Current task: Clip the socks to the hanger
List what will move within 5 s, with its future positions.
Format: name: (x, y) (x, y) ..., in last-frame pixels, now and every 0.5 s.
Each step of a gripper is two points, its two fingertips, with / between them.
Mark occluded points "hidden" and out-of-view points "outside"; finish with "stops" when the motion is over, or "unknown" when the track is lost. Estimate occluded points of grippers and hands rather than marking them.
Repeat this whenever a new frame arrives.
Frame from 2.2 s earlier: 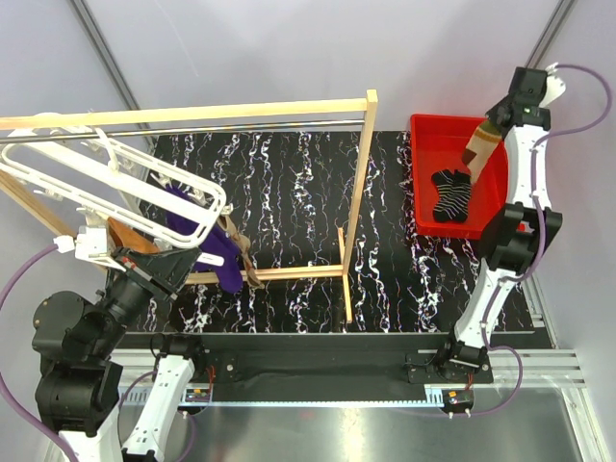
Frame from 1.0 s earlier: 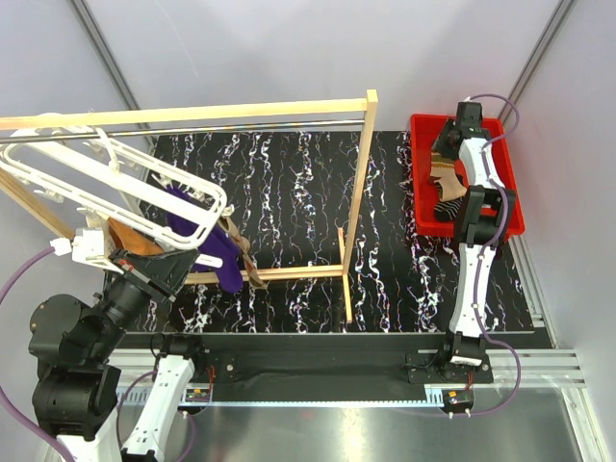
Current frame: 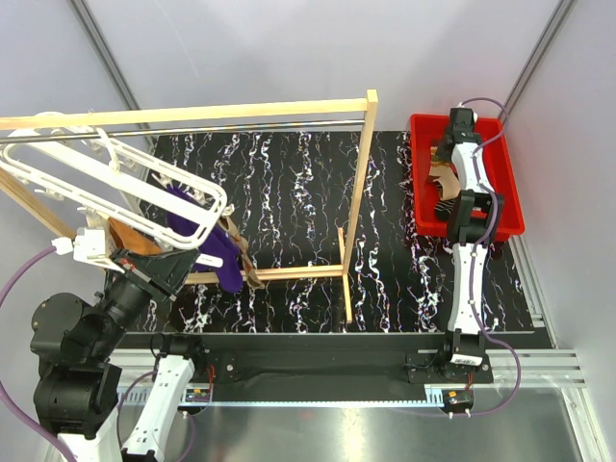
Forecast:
multicolor striped sock: (444, 175) (446, 175) (455, 130) (420, 210) (369, 270) (311, 324) (264, 299) (257, 293) (254, 291) (268, 300) (268, 304)
white plastic clip hanger: (108, 179) (109, 178) (111, 177) (111, 177) (111, 177) (112, 177) (114, 179) (118, 180) (122, 181) stops
robot's right gripper: (441, 158)/(443, 158) (446, 152)/(446, 152) (468, 113)/(468, 113) (434, 176)/(434, 176) (381, 256)/(381, 256) (309, 321)/(309, 321) (265, 293)/(265, 293) (257, 282)/(257, 282) (256, 285)/(256, 285) (284, 302)/(284, 302) (272, 306)/(272, 306)

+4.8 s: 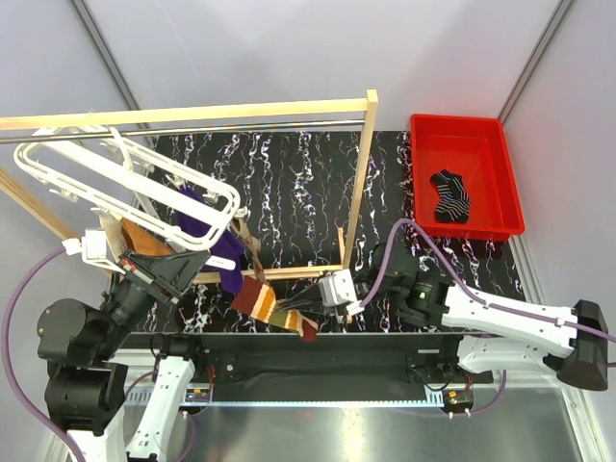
multicolor striped sock: (273, 308) (262, 300) (259, 296) (259, 293) (253, 292) (251, 290) (247, 285) (249, 276) (261, 251) (276, 213) (262, 204)
white plastic clip hanger: (125, 182) (127, 182) (128, 182) (129, 182) (129, 182) (131, 183) (132, 183) (138, 183) (139, 182) (135, 183) (133, 185)
robot's left gripper: (207, 247)/(207, 247) (207, 248)/(207, 248) (207, 249)/(207, 249) (207, 249)/(208, 249) (207, 249)/(208, 249) (207, 250)/(207, 250) (207, 250)/(209, 251) (201, 260)/(214, 263) (117, 298)/(139, 307) (94, 299)/(113, 292) (163, 262)/(179, 256)
robot's right gripper: (277, 308)/(277, 308) (267, 299)/(267, 299) (266, 293)/(266, 293) (270, 292)/(270, 292) (261, 291)/(261, 291) (261, 288)/(261, 288) (257, 282)/(257, 282) (254, 277)/(254, 277) (265, 238)/(266, 236) (282, 189)/(283, 189) (286, 182)/(295, 176)

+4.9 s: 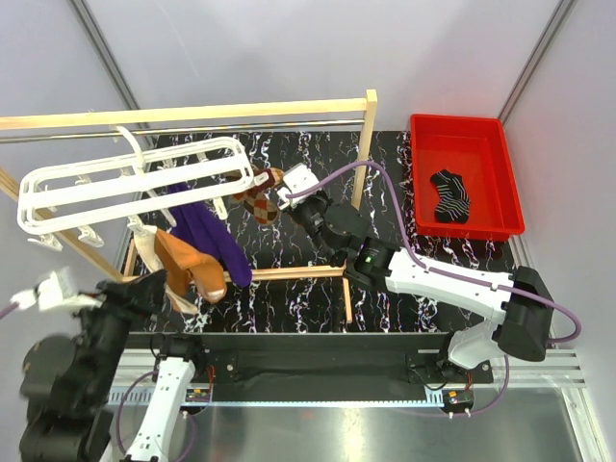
multicolor striped sock: (271, 191) (236, 243) (250, 286) (209, 303) (207, 292) (230, 268) (247, 244) (263, 221) (268, 219) (258, 218) (260, 211)
white plastic clip hanger: (136, 186) (125, 182) (137, 182) (141, 177) (139, 177) (136, 175) (144, 176) (153, 178) (151, 178) stops
robot's left gripper: (148, 271)/(164, 265) (179, 255)/(193, 248) (179, 256)/(193, 250) (176, 258)/(192, 252) (179, 258)/(194, 253) (176, 267)/(190, 263) (175, 239)/(197, 238) (196, 208)/(211, 204) stops
robot's right gripper: (287, 179)/(294, 175) (277, 195)/(295, 181) (255, 258)/(265, 235) (234, 300)/(236, 282) (201, 313)/(206, 290) (230, 244)/(230, 244) (271, 200)/(271, 200) (265, 216)/(270, 211) (273, 234)/(291, 214) (251, 274)/(259, 236) (228, 227)/(239, 208)

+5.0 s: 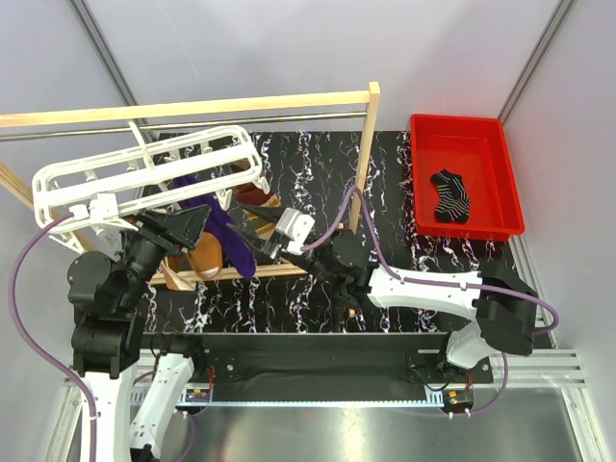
multicolor striped sock: (260, 211) (248, 208) (252, 209) (253, 210) (250, 208) (244, 209) (248, 219) (251, 227) (244, 225) (254, 241) (250, 246)
white plastic clip hanger: (147, 179) (144, 180) (145, 180) (145, 180) (144, 185) (140, 198) (137, 209) (134, 219) (130, 221) (133, 183) (132, 186)
wooden rack with metal rail: (209, 188) (209, 188) (209, 188) (209, 188) (209, 189) (209, 195) (210, 202) (211, 209) (209, 205) (204, 190) (204, 190)
robot's left gripper: (193, 206)/(207, 202) (192, 206)/(207, 203) (193, 207)/(207, 204) (193, 207)/(207, 204) (194, 210)/(208, 208) (203, 229)/(216, 233) (203, 224)/(212, 226) (199, 258)/(212, 270) (206, 254)/(222, 268) (216, 250)/(236, 282) (213, 248)/(226, 262)
robot's right gripper: (228, 223)/(240, 205) (229, 208)/(245, 188) (220, 206)/(236, 188) (222, 202)/(231, 192) (223, 203)/(230, 196) (219, 217)/(224, 209) (220, 235)/(224, 227) (222, 238)/(226, 231) (222, 237)/(226, 229) (223, 239)/(227, 231) (223, 244)/(226, 236)

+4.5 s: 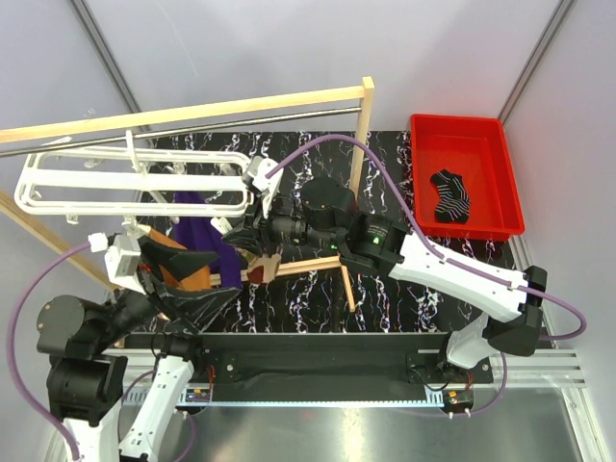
multicolor striped sock: (251, 242) (250, 246) (250, 250) (252, 253) (254, 252) (252, 251) (254, 251) (256, 252) (255, 255) stops
robot's left gripper: (218, 251)/(237, 282) (213, 246)/(225, 259) (205, 228)/(214, 228) (204, 229)/(212, 227) (206, 225)/(213, 223) stops
robot's right gripper: (223, 238)/(227, 231) (223, 244)/(226, 237) (224, 248)/(226, 241) (224, 247)/(226, 241) (217, 248)/(219, 242) (215, 248)/(217, 241) (214, 247)/(216, 241) (210, 259)/(218, 240) (229, 266)/(243, 235) (276, 254)/(292, 228) (250, 270)/(260, 237)

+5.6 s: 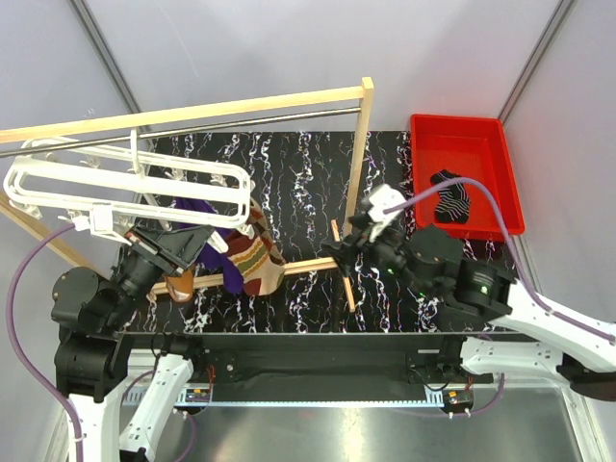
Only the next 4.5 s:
black sock with white stripes: (455, 196) (455, 196) (455, 196) (452, 196) (450, 196) (455, 182) (465, 166) (469, 160) (471, 156) (453, 158)
robot's right gripper: (322, 241)/(348, 219) (428, 213)/(453, 216) (446, 181)/(470, 194) (461, 186)/(472, 198) (457, 187)/(462, 191) (461, 171)/(461, 171) (476, 148)/(476, 148) (473, 168)/(473, 168) (472, 140)/(481, 149) (438, 165)/(451, 172)

